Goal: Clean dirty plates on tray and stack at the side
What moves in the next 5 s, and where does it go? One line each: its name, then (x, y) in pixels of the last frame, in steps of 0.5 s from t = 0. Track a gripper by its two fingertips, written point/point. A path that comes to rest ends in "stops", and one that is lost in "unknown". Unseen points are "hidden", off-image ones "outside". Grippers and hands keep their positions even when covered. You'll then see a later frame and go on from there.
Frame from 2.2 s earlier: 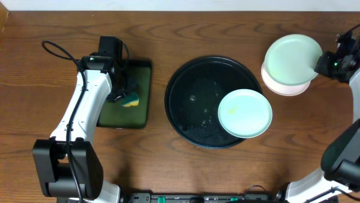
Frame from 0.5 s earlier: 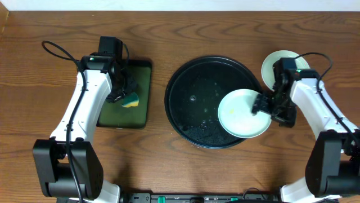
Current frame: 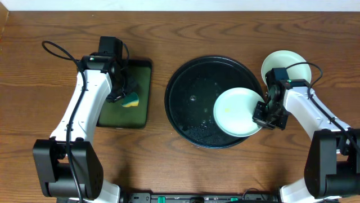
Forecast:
light mint plate: (239, 112) (234, 105) (222, 102) (211, 100) (211, 100) (211, 100) (211, 100) (211, 100) stops
green and yellow sponge: (128, 98) (128, 98) (128, 96) (128, 96) (128, 95) (133, 86) (172, 90) (201, 98) (205, 101) (205, 97) (213, 103)
left gripper: (121, 98)/(133, 91) (121, 98)/(133, 91) (121, 97)/(133, 91) (121, 96)/(133, 91) (122, 96)/(133, 90) (126, 89)/(137, 82) (165, 93)/(175, 87) (195, 98)/(205, 97) (201, 98)/(210, 102) (200, 95)/(210, 98) (208, 101)/(217, 103)
right gripper: (253, 117)/(255, 113) (252, 107)/(254, 102) (241, 103)/(243, 98) (233, 100)/(234, 95) (233, 100)/(234, 95) (233, 100)/(234, 95) (233, 100)/(234, 95) (232, 100)/(234, 95) (231, 100)/(233, 95) stops

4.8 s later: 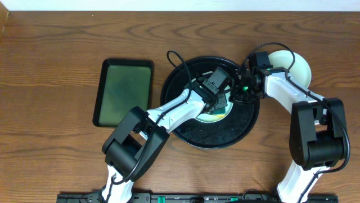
light mint plate: (209, 99) (208, 99) (214, 96) (215, 77) (216, 77) (218, 77) (252, 64) (283, 69) (286, 72) stops
green and yellow sponge: (219, 107) (204, 97) (159, 83) (131, 98) (125, 98) (120, 98) (116, 98) stops
left gripper: (214, 105)/(224, 105) (200, 94)/(207, 100) (155, 83)/(165, 82) (125, 97)/(137, 92) (118, 94)/(132, 85) (112, 91)/(128, 79) (108, 89)/(125, 75) stops
right gripper: (229, 100)/(231, 96) (229, 101)/(231, 96) (233, 96)/(234, 91) (226, 93)/(228, 89) (227, 93)/(229, 88) (227, 93)/(230, 88) (267, 76)/(268, 70) (301, 77)/(302, 72) (304, 80)/(305, 71) (278, 105)/(279, 93) (268, 115)/(265, 103)

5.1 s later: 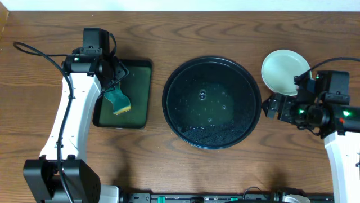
left gripper: (108, 89)/(125, 75) (108, 89)/(125, 75) (108, 89)/(125, 75) (108, 89)/(125, 75) (108, 89)/(125, 75) (108, 90)/(125, 76) (106, 97)/(124, 82) (99, 107)/(128, 113) (102, 112)/(128, 114) stops
right gripper: (267, 116)/(264, 104) (261, 118)/(276, 108) (257, 119)/(288, 112) (263, 115)/(296, 113) stops

